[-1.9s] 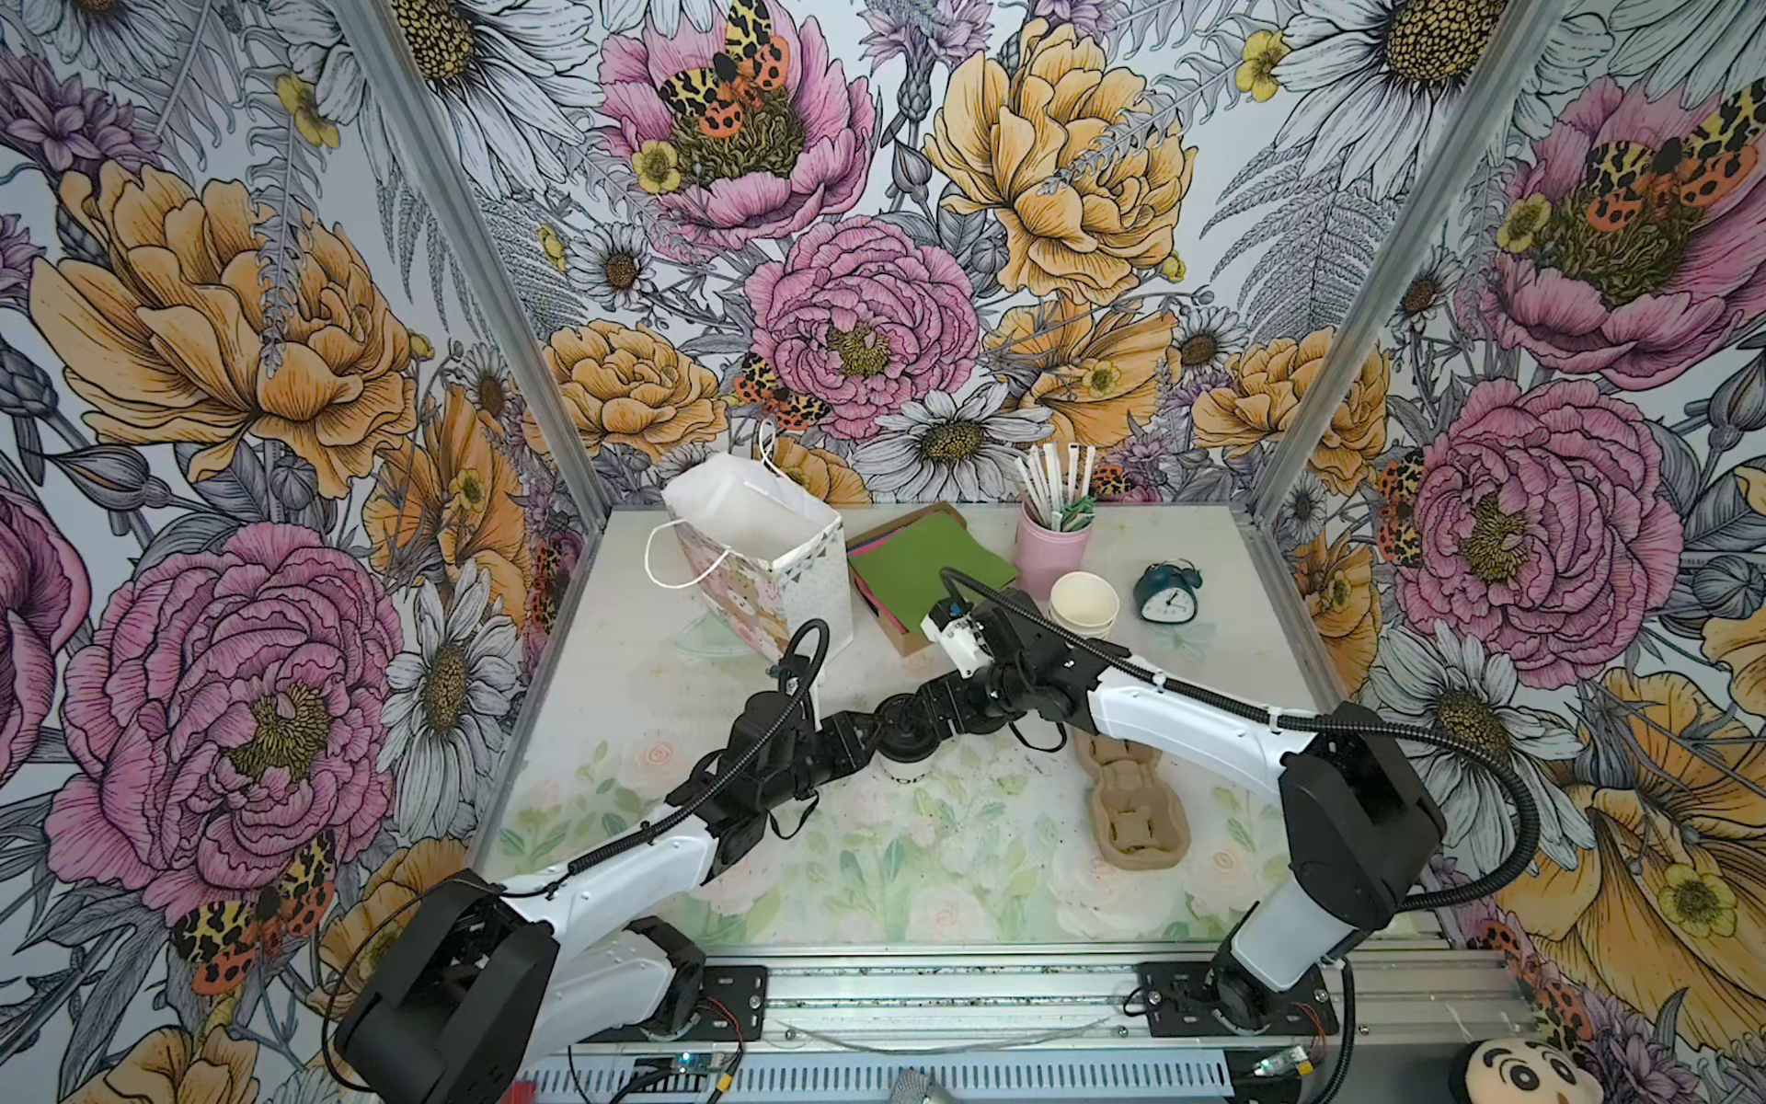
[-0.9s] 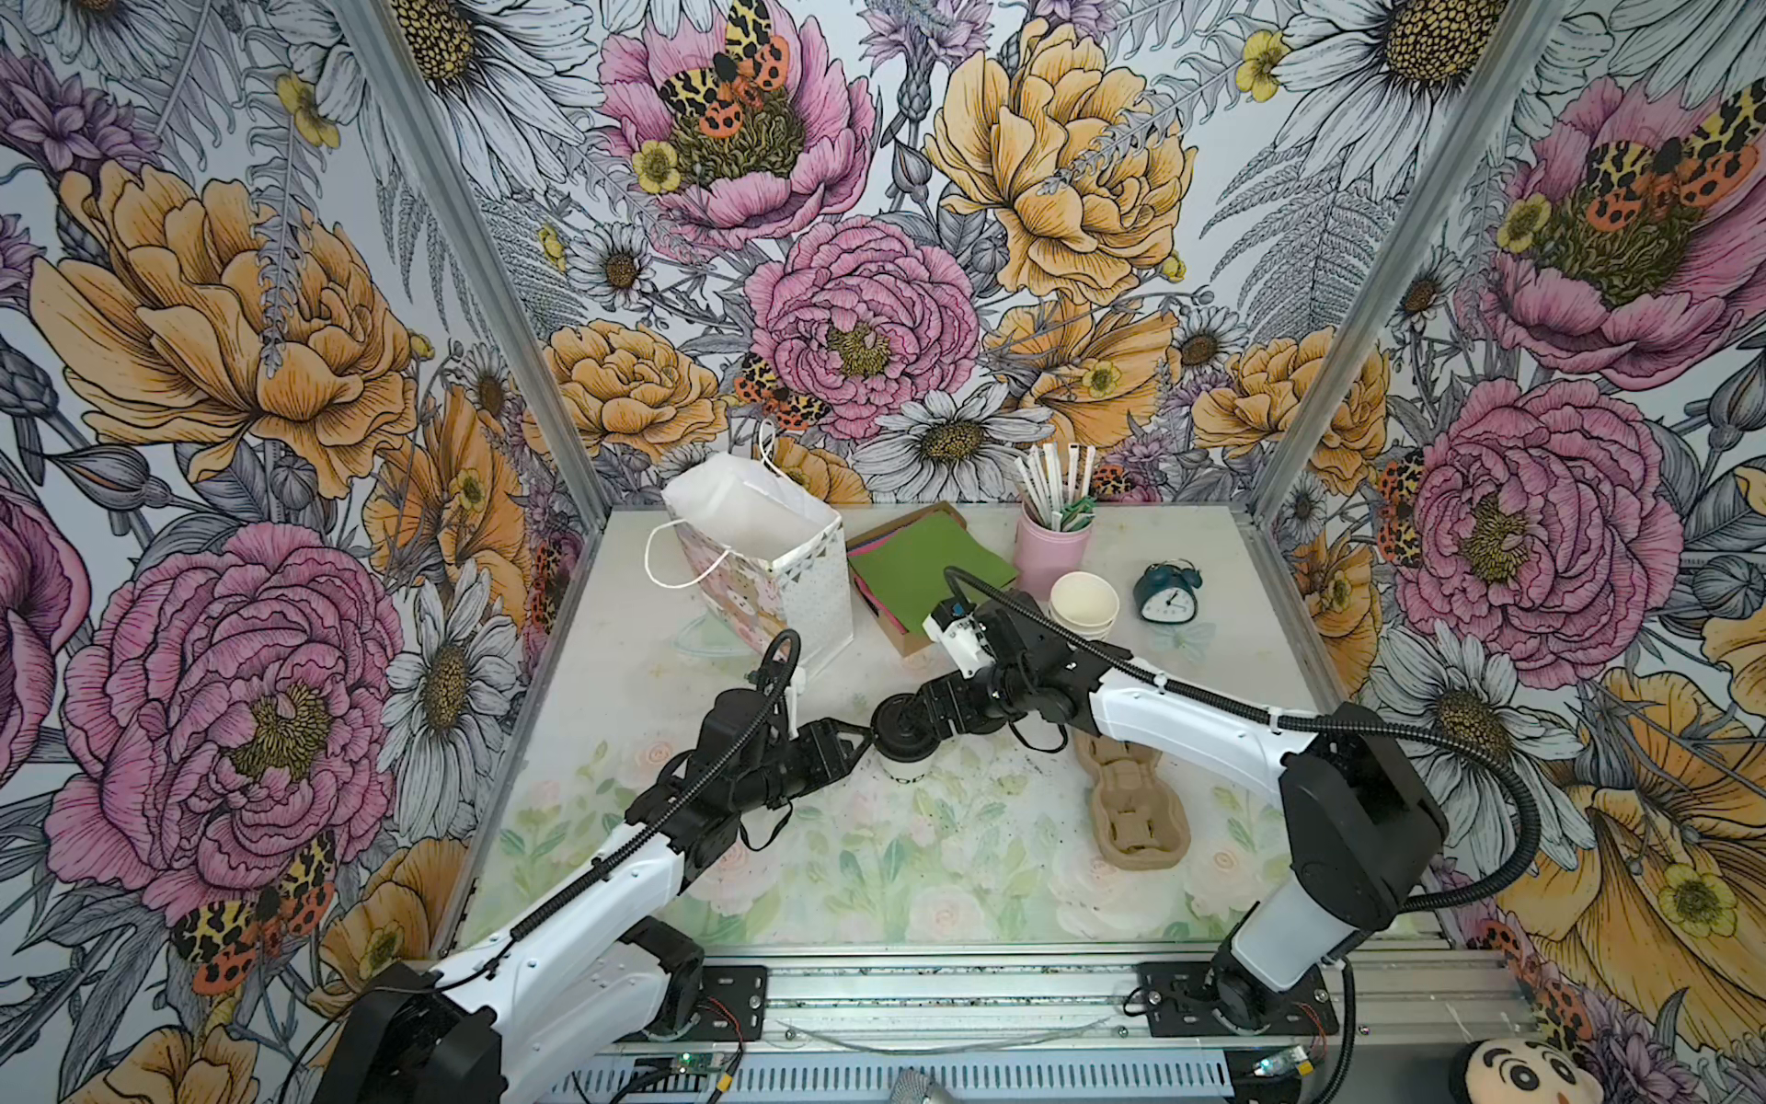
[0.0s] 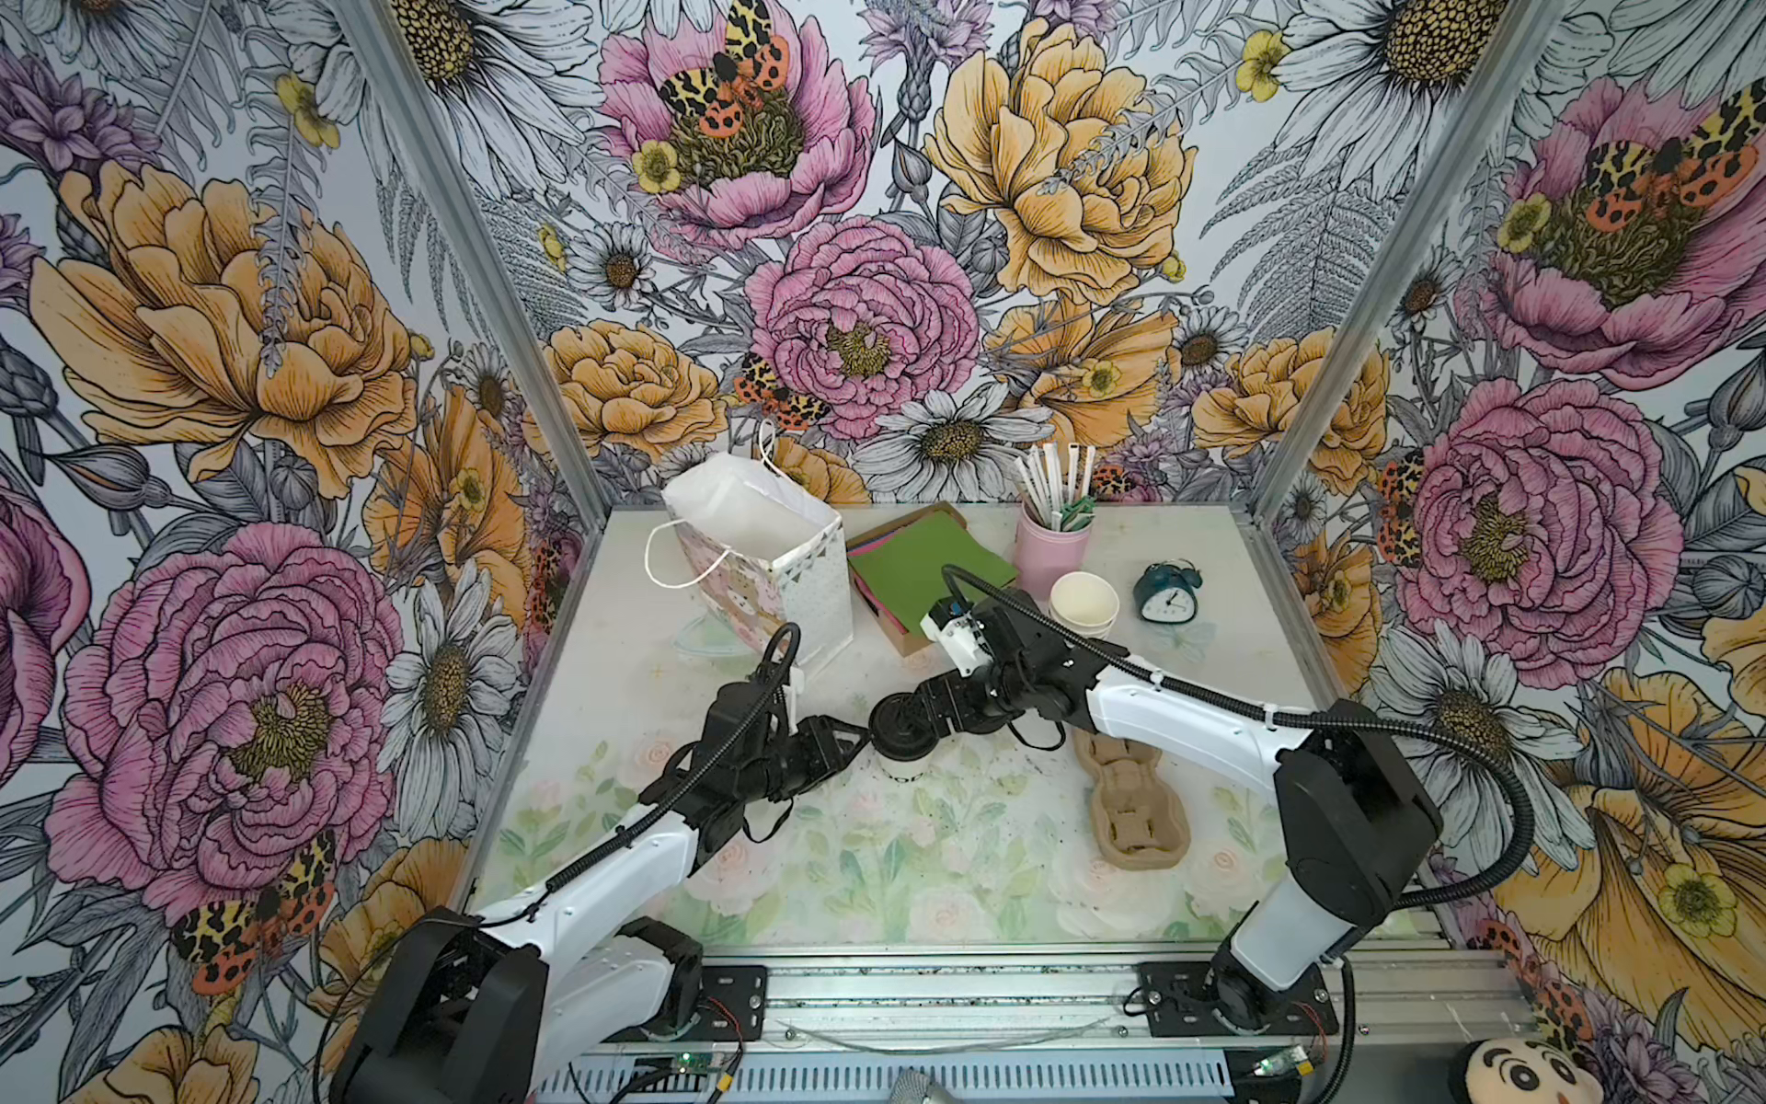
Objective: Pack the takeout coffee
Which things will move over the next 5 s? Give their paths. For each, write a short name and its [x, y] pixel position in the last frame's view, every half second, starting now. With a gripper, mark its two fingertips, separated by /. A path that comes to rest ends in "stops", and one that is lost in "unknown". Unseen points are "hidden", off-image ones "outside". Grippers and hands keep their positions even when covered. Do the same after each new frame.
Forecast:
robot's left gripper: [853, 746]/[868, 735] [859, 738]/[872, 730] [867, 730]/[878, 724] [859, 732]/[875, 724] [866, 745]/[882, 737] [874, 751]/[888, 744] [885, 751]/[896, 745] [871, 751]/[892, 742] [838, 706]/[861, 694] [834, 731]/[852, 720] [836, 734]/[852, 724]
robot's right gripper: [905, 717]/[946, 700] [904, 718]/[945, 699] [906, 715]/[947, 697] [904, 715]/[945, 698] [902, 716]/[942, 699] [901, 713]/[941, 696] [901, 708]/[942, 691] [899, 707]/[939, 690] [897, 707]/[929, 686] [886, 715]/[907, 690] [884, 718]/[902, 690]

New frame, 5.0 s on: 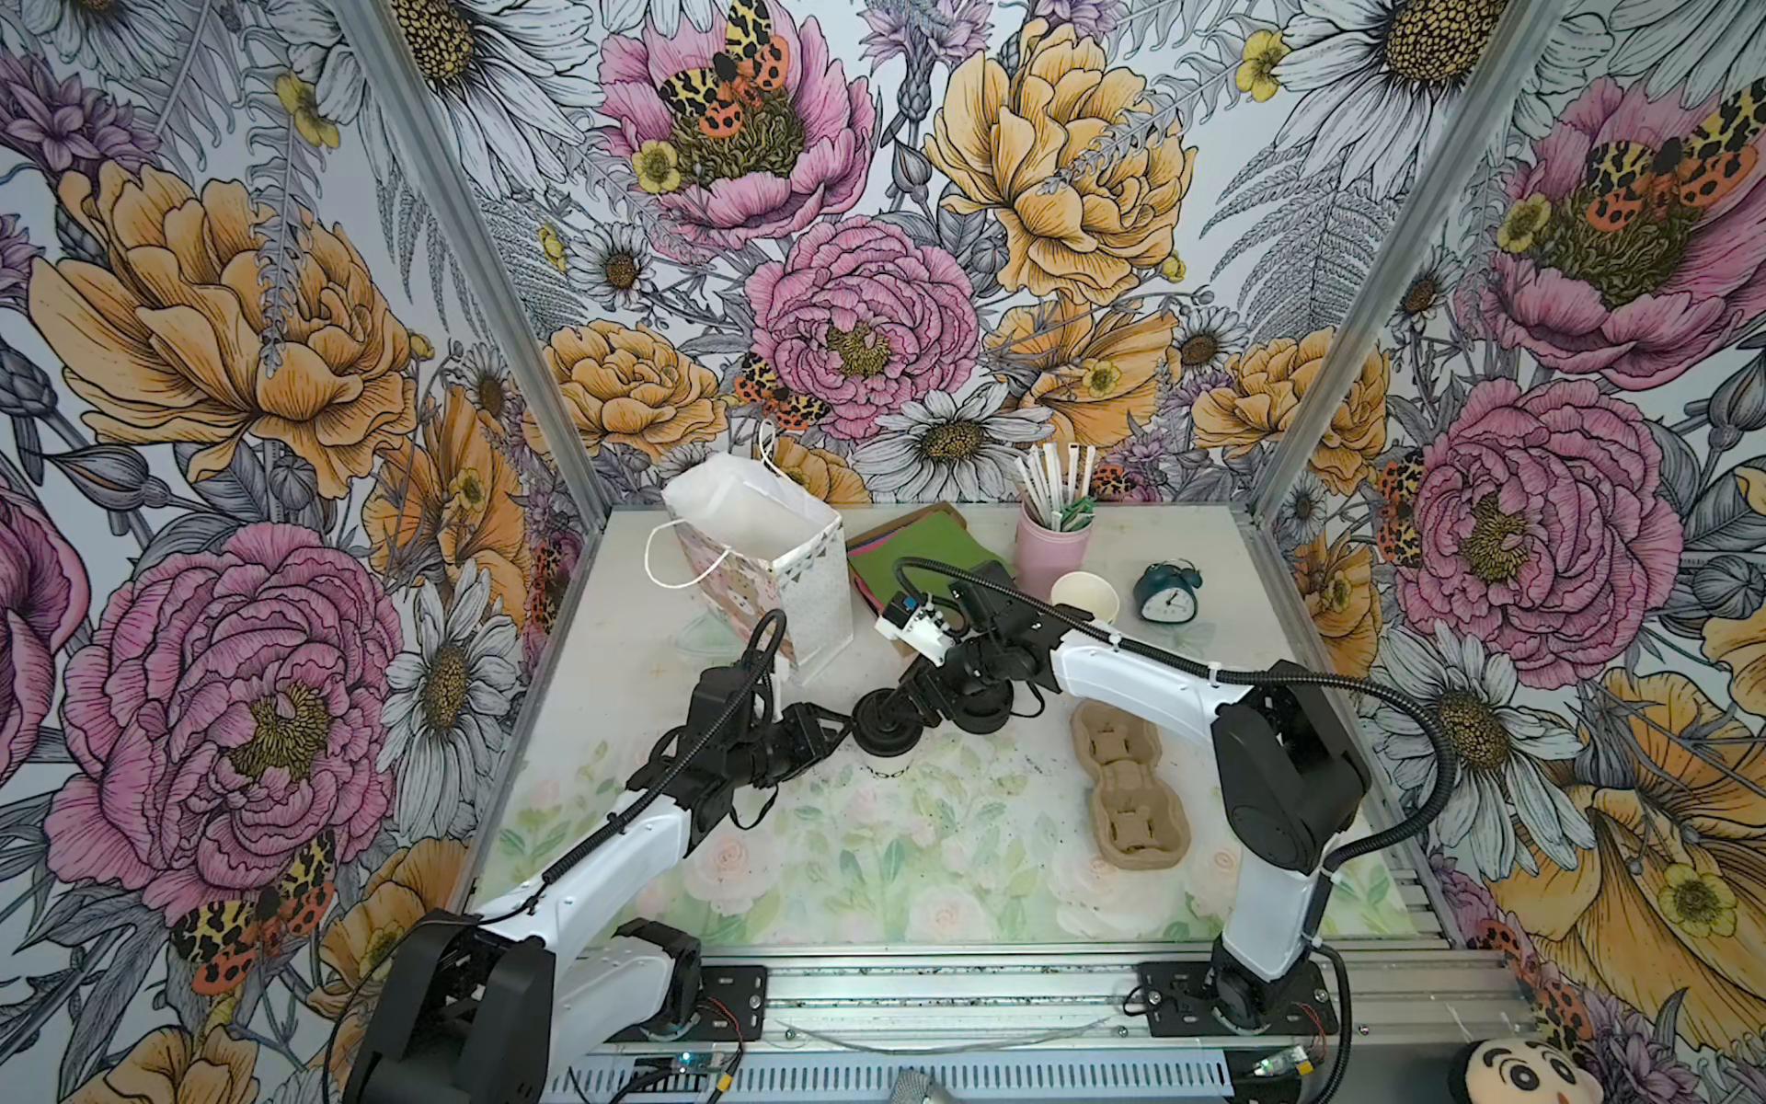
robot's left gripper: [836, 735]/[852, 724] [842, 733]/[856, 725] [846, 731]/[861, 724] [846, 728]/[860, 722] [829, 745]/[856, 733] [818, 728]/[857, 712] [838, 713]/[876, 699] [853, 719]/[890, 709] [847, 727]/[882, 717] [840, 737]/[875, 723] [833, 712]/[870, 695]
robot's right gripper: [883, 718]/[902, 690] [884, 720]/[902, 692] [886, 719]/[904, 693] [887, 719]/[906, 692] [886, 721]/[909, 689] [896, 726]/[930, 687] [916, 739]/[959, 703] [918, 740]/[963, 705] [924, 729]/[971, 698] [907, 702]/[954, 675] [914, 678]/[961, 657]

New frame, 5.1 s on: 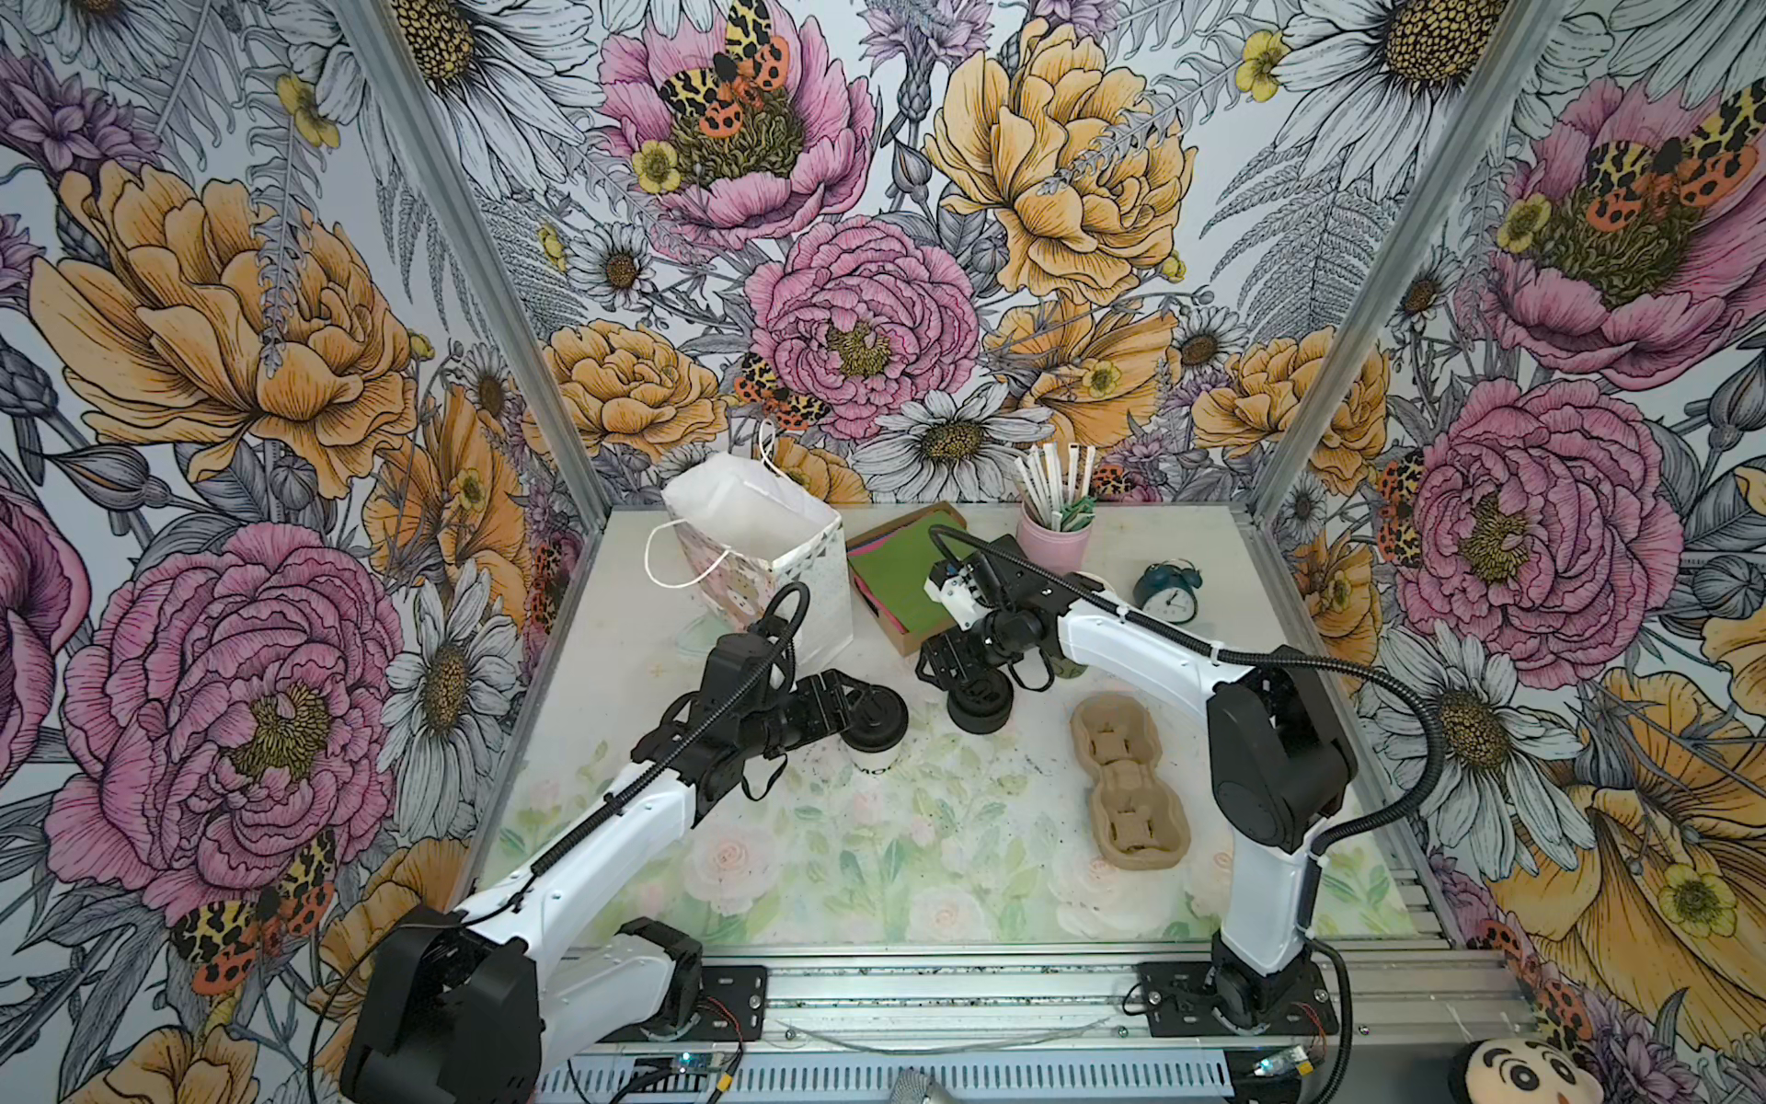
robot's left gripper: [831, 707]/[869, 691] [812, 706]/[843, 691] [820, 734]/[847, 719] [827, 730]/[848, 720] [838, 730]/[857, 721] [842, 724]/[858, 717] [837, 727]/[859, 716] [812, 712]/[854, 698] [791, 712]/[838, 697] [775, 722]/[826, 703] [769, 729]/[821, 709]
robot's right gripper: [917, 674]/[964, 653] [886, 687]/[932, 652] [878, 701]/[925, 666] [885, 691]/[933, 658] [884, 686]/[930, 654] [883, 684]/[929, 654] [882, 684]/[928, 654] [883, 682]/[930, 652] [883, 679]/[933, 641] [858, 729]/[907, 677] [862, 734]/[910, 681]

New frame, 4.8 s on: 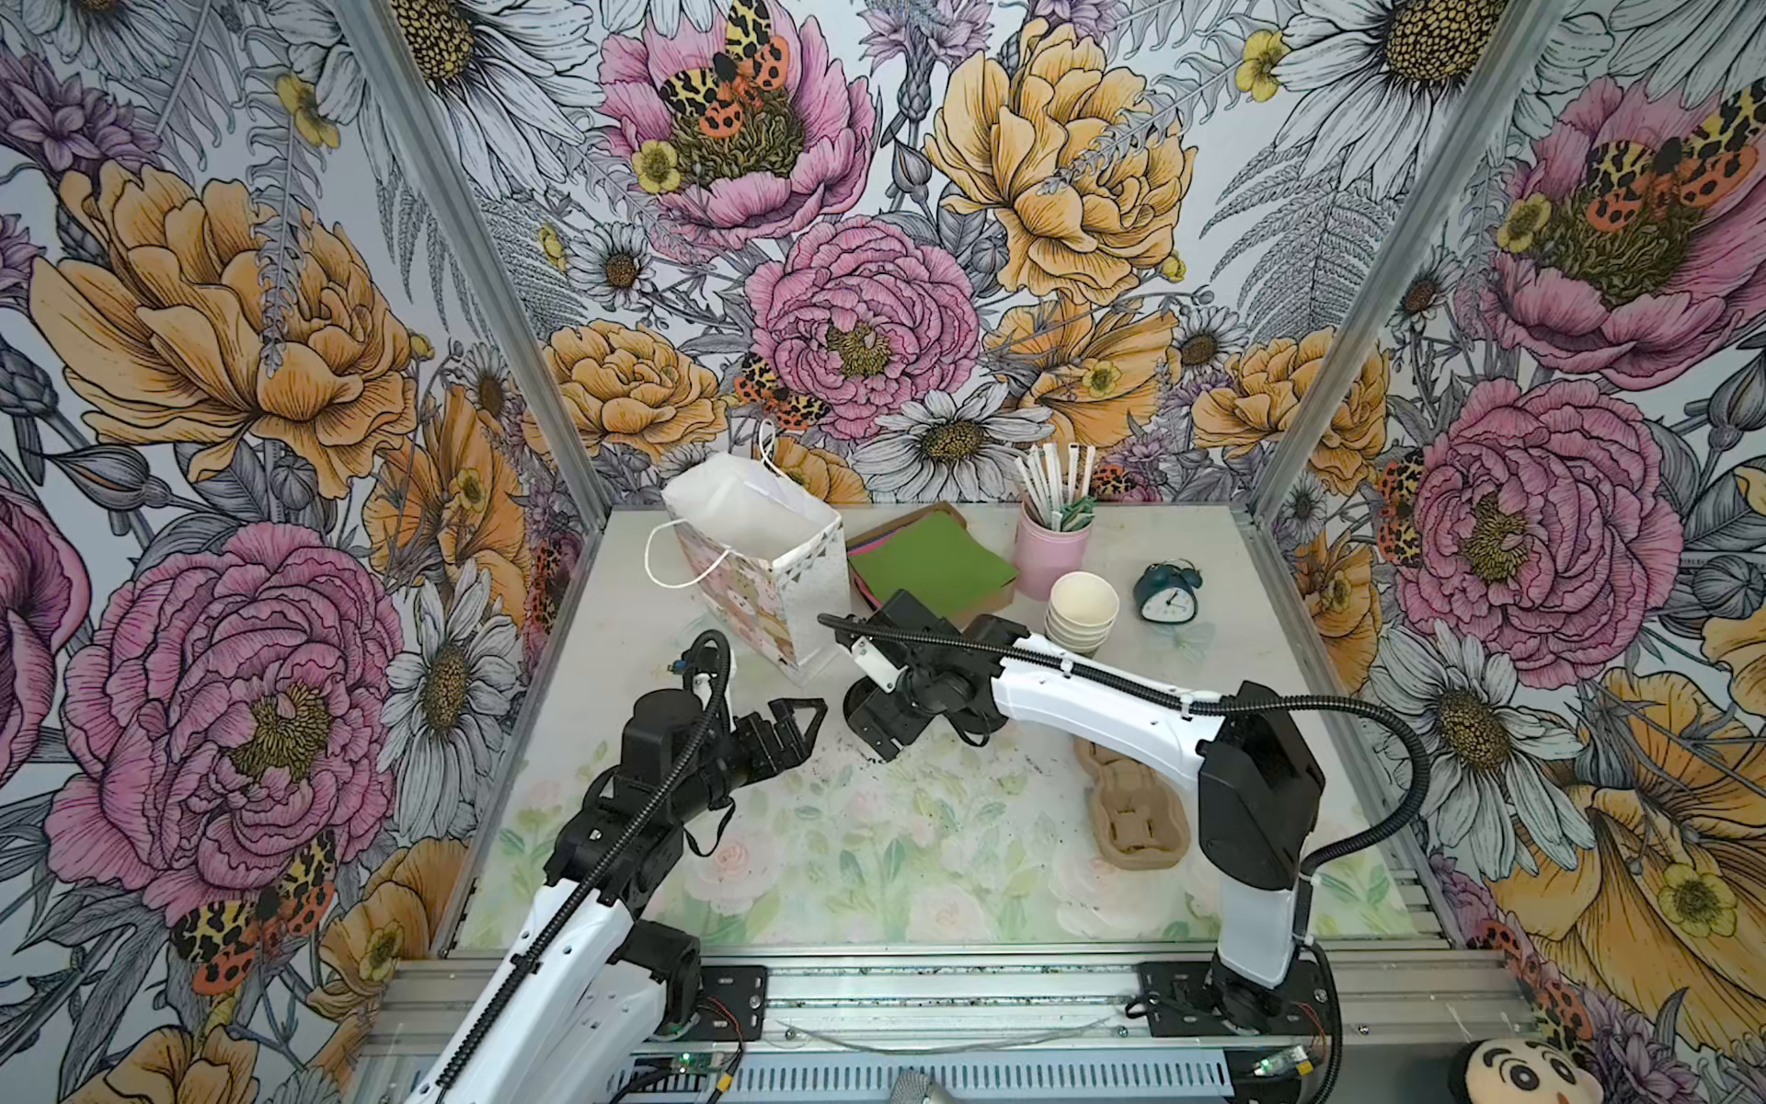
white coffee cup with black lid: [875, 723] [878, 720] [881, 718] [883, 718] [900, 724] [938, 738] [976, 744] [999, 748] [1011, 750] stops
robot's right gripper: [863, 736]/[911, 683] [859, 731]/[907, 677] [857, 726]/[900, 679] [860, 724]/[899, 682] [873, 727]/[913, 684] [920, 750]/[961, 707] [960, 754]/[1006, 716] [974, 756]/[1025, 718] [976, 756]/[1036, 713] [1070, 701]/[1131, 691] [1111, 765]/[1156, 765]

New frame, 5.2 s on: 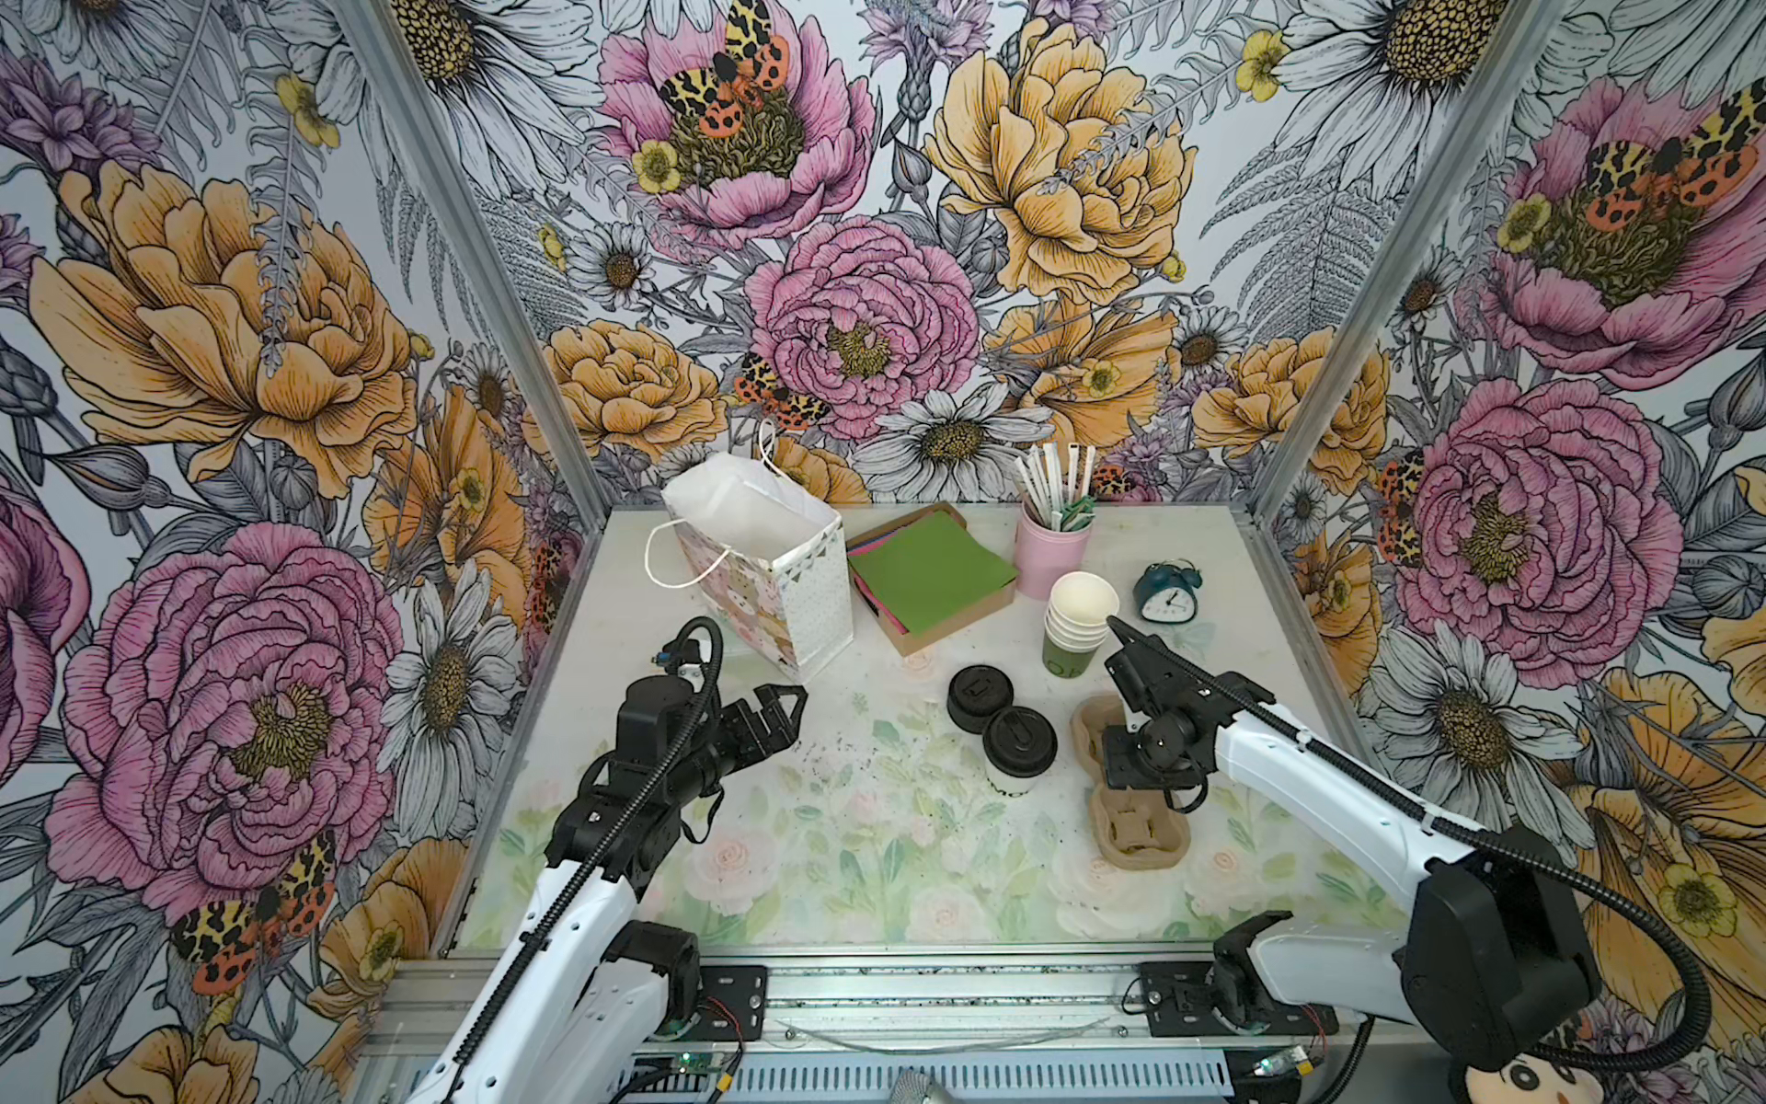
brown cardboard cup carrier: [1129, 781] [1129, 775] [1130, 763] [1131, 747] [1127, 713] [1124, 679] [1123, 666] [1114, 659] [1086, 647] [1014, 633] [924, 644]
white patterned paper bag: [764, 563] [764, 563] [764, 563] [764, 563] [764, 563] [764, 563] [766, 563] [773, 566] [803, 591] [832, 629] [860, 650]
robot's left gripper: [746, 718]/[802, 693] [747, 719]/[803, 694] [747, 720]/[802, 693] [730, 685]/[789, 654] [671, 574]/[733, 536] [679, 550]/[727, 514] [693, 553]/[721, 528] [713, 554]/[714, 552] [756, 535]/[758, 534] [777, 601]/[779, 600] [800, 627]/[801, 627]
robot's right gripper: [1109, 773]/[1149, 773] [1116, 771]/[1136, 771] [1113, 765]/[1134, 765] [1124, 732]/[1145, 733] [1127, 689]/[1148, 689] [1111, 668]/[1131, 667] [1107, 660]/[1127, 658] [1105, 654]/[1124, 650] [1066, 647]/[1083, 640] [1016, 628]/[1031, 623] [909, 642]/[927, 637]

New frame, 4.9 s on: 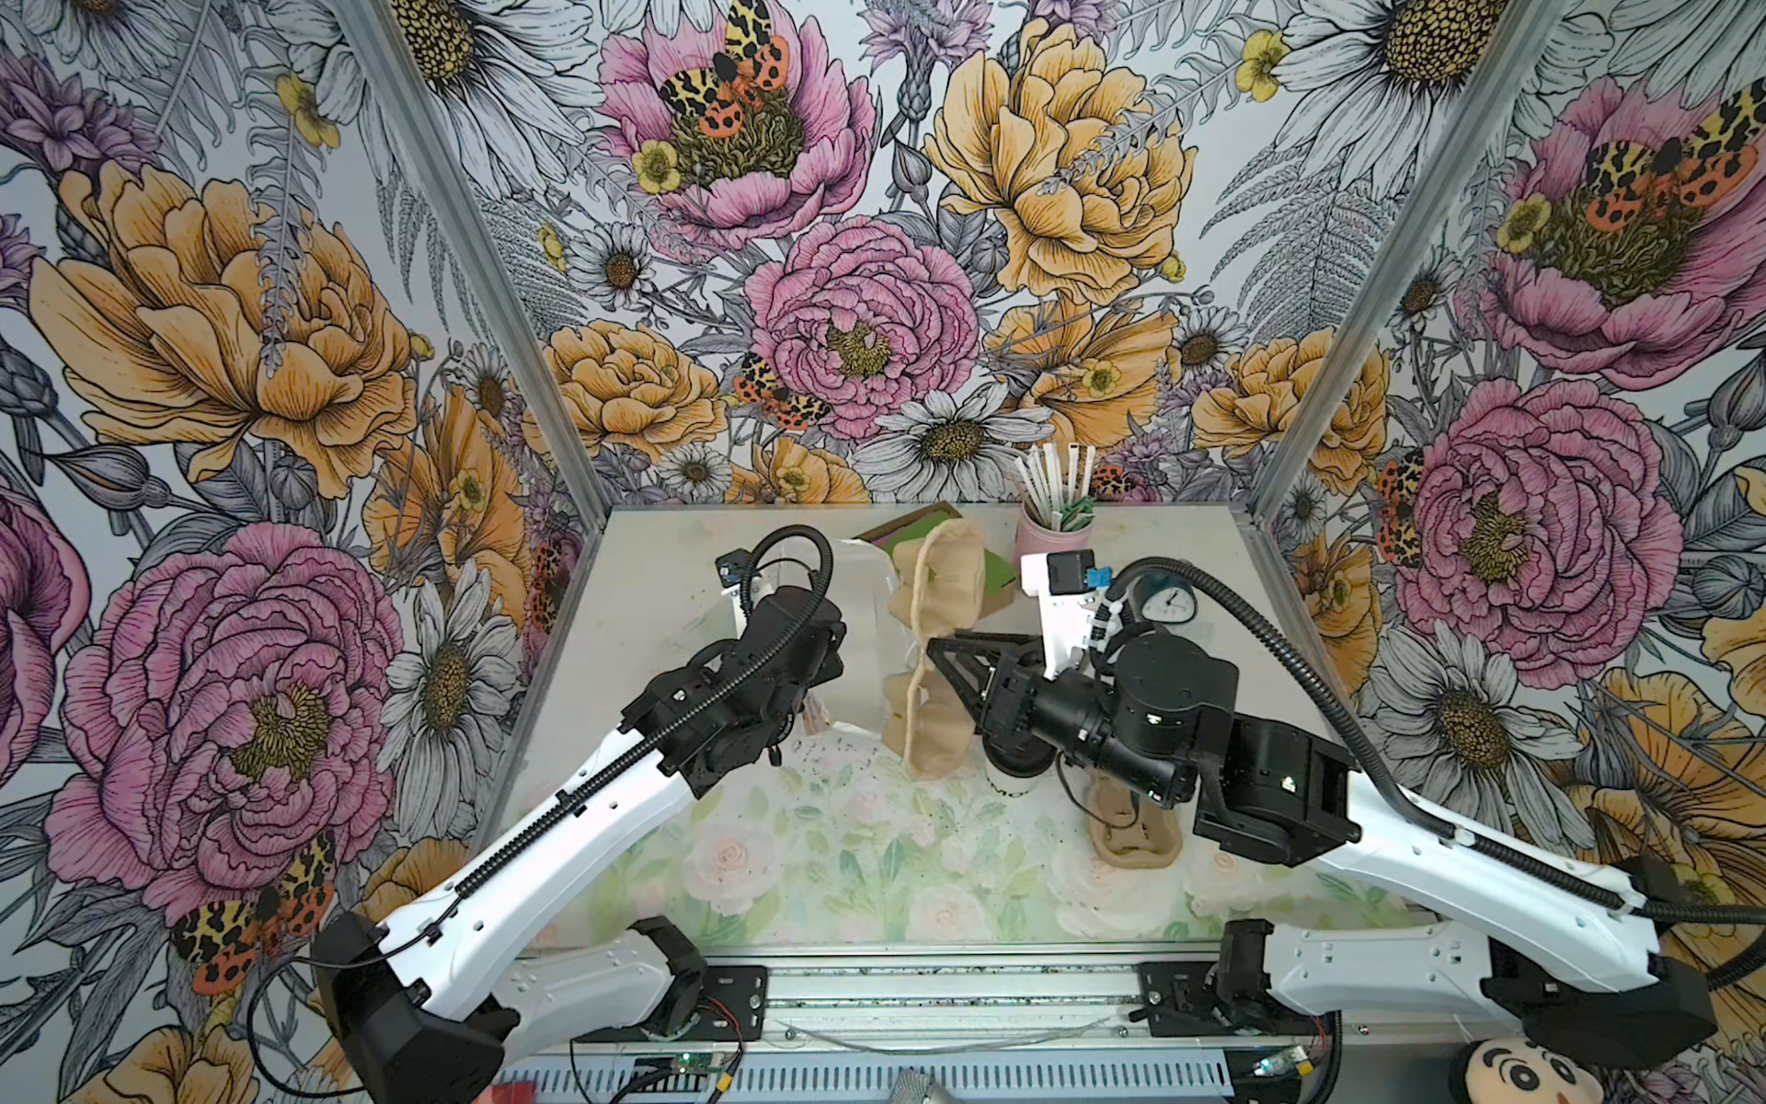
brown cardboard cup carrier: [933, 649] [891, 625] [890, 607] [883, 625] [870, 645] [866, 651] [864, 661] [862, 665] stops
robot's left gripper: [797, 628]/[799, 628] [799, 635]/[801, 635] [799, 638]/[800, 637] [806, 639]/[808, 638] [804, 647]/[805, 647] [811, 651]/[812, 651] [808, 654]/[810, 654] [808, 656]/[810, 655] [809, 655]/[811, 655] [807, 659]/[808, 658] [798, 671]/[800, 670]
robot's right gripper: [932, 646]/[949, 641] [860, 622]/[882, 619] [884, 591]/[907, 588] [860, 639]/[883, 634] [871, 637]/[895, 634] [855, 651]/[878, 647] [849, 662]/[871, 658] [848, 672]/[871, 668] stops

